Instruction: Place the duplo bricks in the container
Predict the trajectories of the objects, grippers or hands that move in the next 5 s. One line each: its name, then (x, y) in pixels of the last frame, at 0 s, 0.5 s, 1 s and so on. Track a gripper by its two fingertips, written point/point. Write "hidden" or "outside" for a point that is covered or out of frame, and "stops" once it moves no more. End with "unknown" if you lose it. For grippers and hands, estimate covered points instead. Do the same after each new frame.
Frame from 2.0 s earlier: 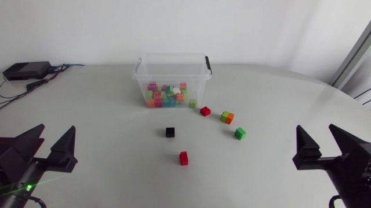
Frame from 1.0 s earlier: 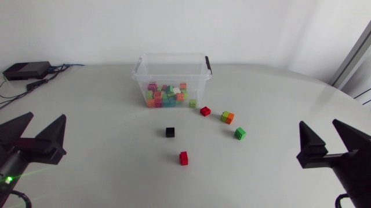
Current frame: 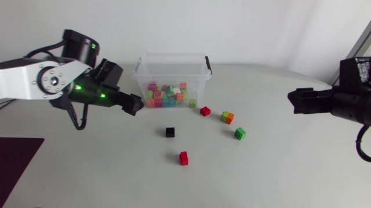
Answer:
black duplo brick: (170, 132) (170, 132) (170, 132) (170, 132) (168, 124) (162, 90) (162, 64) (165, 67) (175, 94) (175, 94) hidden
green duplo brick: (240, 133) (240, 133) (240, 133) (240, 133) (240, 133) hidden (241, 133) (242, 125) (232, 95) (225, 72) (220, 61)
robot's left gripper: (125, 101)/(145, 109) (152, 109)/(161, 127) (166, 122)/(169, 137) (167, 129)/(169, 139) (166, 125)/(167, 132) (161, 91)/(163, 96) (160, 61)/(165, 65) (158, 61)/(167, 67) (151, 58)/(165, 70) (162, 113)/(167, 135) (173, 140)/(175, 165)
robot's right gripper: (284, 99)/(315, 97) (270, 110)/(297, 104) (257, 130)/(278, 119) (251, 128)/(271, 117) (237, 136)/(254, 126) (234, 140)/(248, 132) (236, 138)/(244, 133) (238, 131)/(243, 128) (228, 96)/(233, 94) (217, 69)/(223, 67) (214, 61)/(219, 59)

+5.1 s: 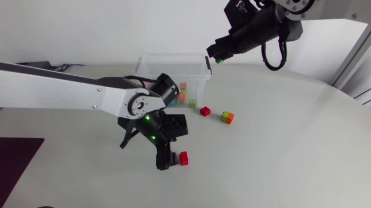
green duplo brick: (219, 58) (221, 51) (221, 49) (208, 50) (203, 65) (198, 80) (194, 95) stops
red duplo brick: (184, 158) (184, 158) (184, 158) (174, 143) (167, 119) (159, 95) (152, 70) (157, 64) (162, 68) (166, 90) hidden
robot's left gripper: (175, 143)/(176, 168) (184, 150)/(187, 171) (183, 158)/(184, 168) (174, 145)/(176, 154) (159, 120)/(162, 129) (156, 108)/(159, 115) (152, 71)/(157, 77) (156, 63)/(162, 67) (160, 60)/(170, 64) (164, 68)/(178, 80) (184, 103)/(196, 118)
robot's right gripper: (213, 60)/(219, 58) (215, 53)/(221, 51) (215, 50)/(221, 49) (202, 51)/(208, 49) (191, 56)/(196, 54) (187, 63)/(192, 61) (186, 58)/(206, 51) (208, 81)/(230, 72) (219, 105)/(239, 96) (226, 107)/(245, 98) (231, 111)/(251, 102)

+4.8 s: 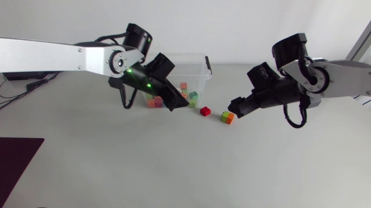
lime and orange duplo brick stack: (227, 117) (227, 117) (227, 117) (227, 117) (227, 117) (227, 117) (227, 117) (226, 114) (218, 100) (210, 86) (200, 72)
robot's left gripper: (177, 94)/(189, 108) (190, 111)/(201, 125) (198, 109)/(211, 121) (197, 106)/(210, 118) (198, 106)/(211, 118) (192, 118)/(203, 129) (182, 111)/(191, 120) (165, 106)/(172, 112) (121, 106)/(130, 112) (89, 106)/(103, 114) (70, 114)/(86, 121)
robot's right gripper: (227, 112)/(246, 103) (233, 113)/(252, 105) (232, 112)/(252, 104) (233, 112)/(252, 104) (234, 112)/(253, 104) (228, 120)/(245, 112) (225, 117)/(237, 108) (221, 121)/(231, 113) (223, 124)/(227, 120) (217, 100)/(222, 95) (196, 72)/(202, 68)

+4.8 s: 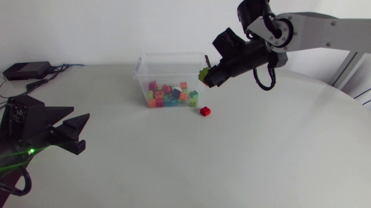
red duplo brick: (205, 111) (205, 111) (205, 111) (205, 111) (205, 111) (205, 111) (205, 111) hidden (205, 113) (200, 89) hidden
lime and orange duplo brick stack: (206, 77) (193, 65) (186, 73) (187, 90) (194, 88) stops
robot's left gripper: (76, 111)/(92, 118) (62, 116)/(77, 122) (47, 119)/(61, 122) (42, 120)/(55, 122) (41, 117)/(53, 118) (38, 121)/(55, 121) (31, 122)/(63, 120) (41, 126)/(73, 126) (43, 129)/(75, 129) stops
robot's right gripper: (204, 84)/(210, 79) (189, 69)/(195, 66) (181, 64)/(187, 60) (177, 67)/(192, 59) (198, 72)/(218, 62) (201, 115)/(218, 104) (198, 114)/(213, 105) (200, 116)/(213, 109) (202, 116)/(207, 113) (199, 90)/(206, 87) (189, 63)/(196, 60)

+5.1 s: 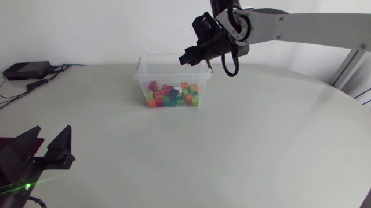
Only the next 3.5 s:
black duplo brick: (174, 93) (174, 93) (174, 93) (184, 98) (187, 100) stops
red duplo brick: hidden hidden hidden (187, 80) (191, 89) stops
robot's right gripper: (186, 63)/(192, 60) (174, 59)/(181, 56) (167, 42)/(177, 39) (172, 43)/(193, 36) (240, 11)/(269, 5) (306, 23)/(345, 18) (330, 66)/outside (313, 104)/(355, 97)

